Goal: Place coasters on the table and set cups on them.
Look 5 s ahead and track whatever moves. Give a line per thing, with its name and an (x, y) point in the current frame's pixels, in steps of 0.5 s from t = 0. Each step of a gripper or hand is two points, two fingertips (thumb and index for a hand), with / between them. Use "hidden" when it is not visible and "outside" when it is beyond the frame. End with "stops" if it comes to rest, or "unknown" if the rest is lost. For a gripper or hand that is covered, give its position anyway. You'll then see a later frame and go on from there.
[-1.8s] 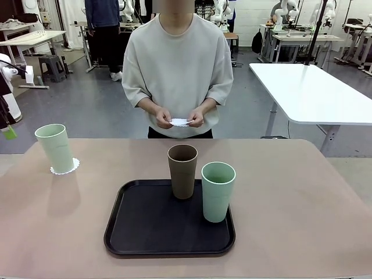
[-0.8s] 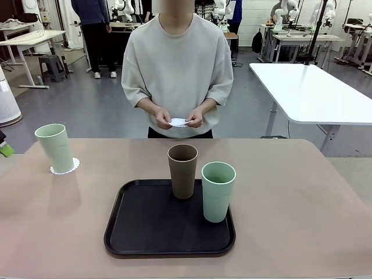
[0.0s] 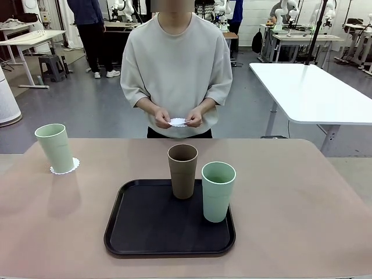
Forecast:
white paper coaster: (180, 123) (178, 122) (180, 118) (189, 117) (230, 133) (277, 161) stops
white paper coaster: (178, 122) (177, 121) (178, 118) (180, 117) (181, 118) (179, 119) (174, 119) (168, 120) (165, 120) (163, 121) (167, 121)
hand on the left: (170, 121)/(171, 126) (169, 120)/(171, 124) (170, 117)/(173, 121) (171, 116)/(175, 120) (172, 118)/(176, 121) (170, 118)/(174, 122) (166, 119)/(169, 122) (161, 119)/(164, 123) (157, 120)/(160, 123) (155, 120)/(159, 124) (159, 120)/(162, 124)
hand on the right: (185, 120)/(185, 124) (184, 119)/(184, 123) (186, 117)/(184, 120) (195, 116)/(192, 121) (237, 131)/(237, 133) (271, 156)/(279, 150) (227, 139)/(230, 137) (183, 122)/(182, 125) (172, 119)/(170, 123) (170, 119)/(167, 124) (174, 119)/(171, 124)
robot's right gripper: outside outside outside outside outside outside outside outside (371, 175)/(370, 147) (319, 136)/(303, 124) (311, 152)/(304, 163)

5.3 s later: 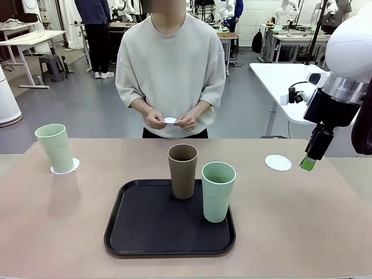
robot's right gripper: (310, 153)/(306, 168) (307, 154)/(305, 169) (281, 156)/(291, 174) (273, 161)/(284, 178) (269, 169)/(278, 187) (270, 169)/(280, 187) (262, 167)/(272, 190) (248, 175)/(256, 197) (241, 180)/(249, 201) stops

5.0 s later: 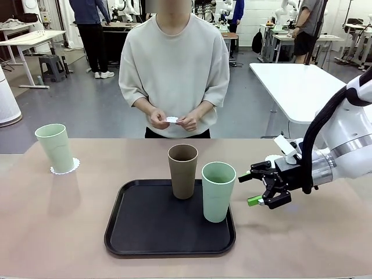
light green cup: (218, 191) (218, 191) (218, 191) (218, 191) (218, 191) (217, 191) (217, 191) (220, 172) (223, 136) (222, 124) (223, 124)
robot's right gripper: (239, 181)/(247, 202) (227, 182)/(234, 203) (225, 183)/(233, 203) (220, 185)/(228, 205) (215, 188)/(224, 208) (210, 193)/(217, 209) (208, 200)/(210, 206) (209, 182)/(215, 199) (214, 133)/(219, 149) (213, 131)/(217, 146) (214, 130)/(218, 145)

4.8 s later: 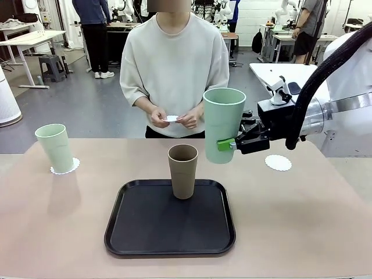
light green cup: (223, 124) (223, 124) (242, 116) (275, 102) (301, 92) (303, 91) (306, 115) (301, 130) (295, 132) (292, 132) (290, 136)
robot's right gripper: (214, 130)/(217, 146) (214, 130)/(218, 145) (218, 126)/(221, 141) (269, 104)/(271, 114) (294, 97)/(295, 106) (294, 99)/(295, 107) (296, 122)/(304, 133) (291, 134)/(298, 144) (286, 137)/(291, 146) (283, 135)/(287, 144) (283, 135)/(287, 144)

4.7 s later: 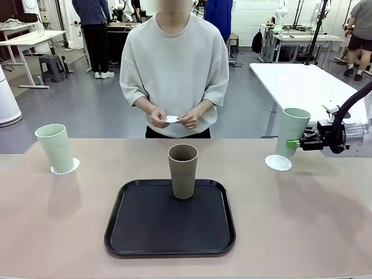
light green cup: (292, 132) (289, 138) (286, 143) (285, 143) (285, 144) (285, 144) (285, 144) (285, 144) (285, 144) stops
robot's right gripper: (283, 135)/(287, 143) (282, 139)/(286, 148) (277, 145)/(282, 154) (276, 145)/(281, 155) (276, 146)/(280, 156) (276, 146)/(281, 156) (276, 146)/(283, 158) (277, 147)/(284, 159) (280, 146)/(286, 157) (286, 144)/(291, 155) (294, 138)/(299, 149)

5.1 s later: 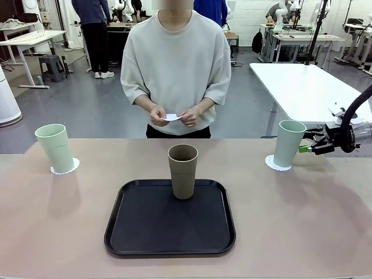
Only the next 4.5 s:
robot's right gripper: (295, 138)/(299, 149) (305, 136)/(308, 147) (332, 131)/(337, 147) (323, 124)/(321, 143) (326, 122)/(321, 140) (325, 120)/(320, 138) (326, 120)/(321, 138) (332, 126)/(324, 142) (355, 132)/(334, 137) (357, 130)/(334, 134)

